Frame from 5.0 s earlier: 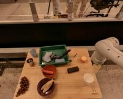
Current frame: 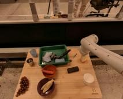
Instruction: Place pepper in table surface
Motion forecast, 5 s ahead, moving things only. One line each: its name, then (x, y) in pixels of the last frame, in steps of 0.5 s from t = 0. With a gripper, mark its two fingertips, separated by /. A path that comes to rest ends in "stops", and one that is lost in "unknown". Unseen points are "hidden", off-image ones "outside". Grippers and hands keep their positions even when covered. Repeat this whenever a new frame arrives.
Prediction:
robot's right gripper: (83, 60)/(78, 49) (82, 59)/(77, 49) (82, 58)/(77, 48) (77, 60)/(70, 50) (67, 62)/(57, 55) (56, 66)/(43, 61) (54, 67)/(41, 62) (53, 69)/(40, 65) (53, 70)/(40, 67) (52, 70)/(41, 63) (51, 71)/(42, 62)

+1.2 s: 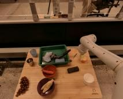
robot's right gripper: (81, 59)/(75, 49) (73, 61)/(65, 52) (63, 64)/(51, 57) (54, 66)/(41, 61) (53, 68)/(40, 64) (53, 70)/(40, 66) (53, 70)/(40, 66) (52, 70)/(42, 62) (50, 71)/(43, 64) (49, 72)/(45, 66) (50, 72)/(46, 66)

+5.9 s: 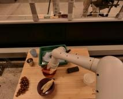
red chili pepper: (48, 72) (48, 72) (46, 71) (44, 69) (45, 75) (54, 83) (63, 85) (66, 86) (65, 86) stops
robot's right gripper: (51, 73)/(47, 67) (50, 73)/(48, 69) (48, 71)/(48, 70) (47, 69)/(46, 68) (48, 71)/(47, 70) (58, 78)/(57, 77) (65, 80)/(64, 80) (67, 81)/(65, 80) (69, 82)/(59, 78) (71, 82)/(58, 77) (71, 81)/(59, 75)

